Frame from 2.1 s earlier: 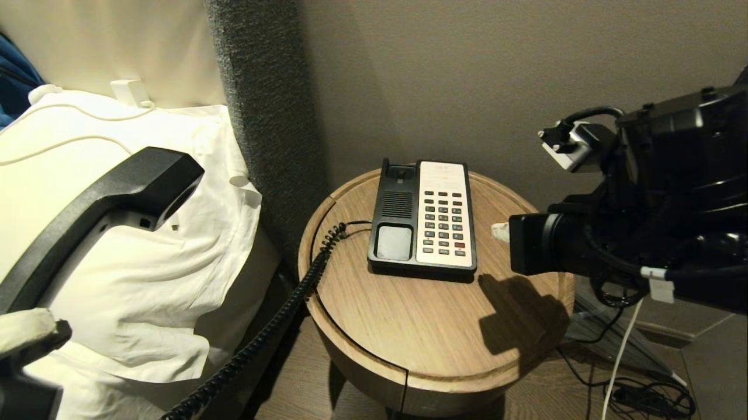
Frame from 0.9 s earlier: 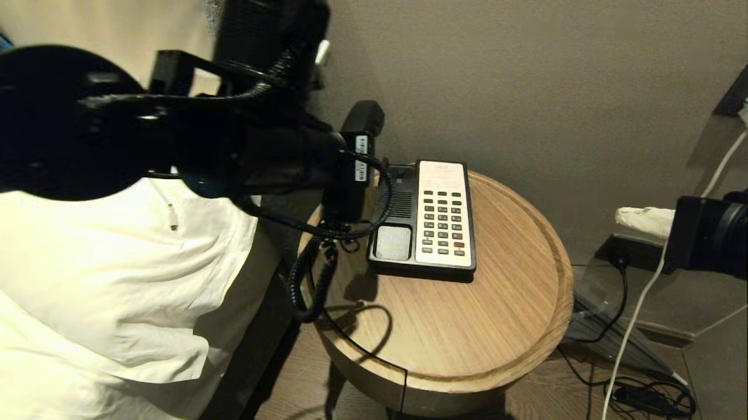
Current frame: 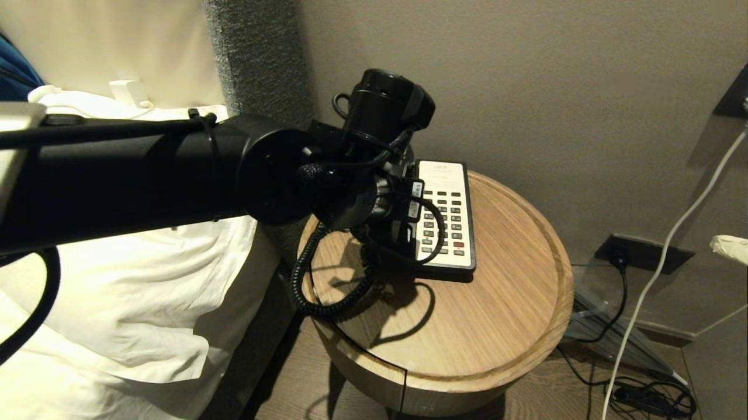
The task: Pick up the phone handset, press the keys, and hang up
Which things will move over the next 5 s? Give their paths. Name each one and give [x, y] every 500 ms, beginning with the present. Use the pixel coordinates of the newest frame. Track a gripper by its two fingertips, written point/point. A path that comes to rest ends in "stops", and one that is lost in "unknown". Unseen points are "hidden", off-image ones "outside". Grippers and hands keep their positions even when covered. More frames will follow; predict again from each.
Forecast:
robot's left gripper: [377, 192]/[402, 196] [376, 187]/[400, 189] [383, 194]/[408, 195] [387, 202]/[411, 203] [382, 204]/[423, 206] [369, 198]/[410, 199] [309, 164]/[312, 163] [73, 204]/[74, 202] outside outside outside
robot's right gripper: [717, 242]/[718, 242] [719, 250]/[721, 250] [725, 261]/[727, 262] [725, 262]/[727, 262] [722, 265]/[724, 265] [718, 276]/[720, 277] [670, 276]/[671, 276] [565, 214]/[566, 213] [492, 240]/[493, 240] [475, 236]/[476, 236] [475, 240]/[476, 240]

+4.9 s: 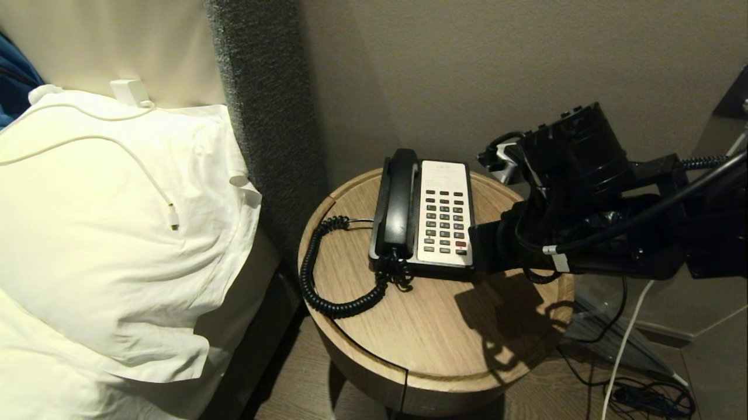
robot's right gripper: [475, 240]/[477, 240] [467, 244]/[469, 244] [463, 248]/[465, 247] [463, 248]/[464, 247] [496, 214]/[498, 213] [614, 196]/[616, 196] [735, 243]/[737, 243] outside outside outside outside

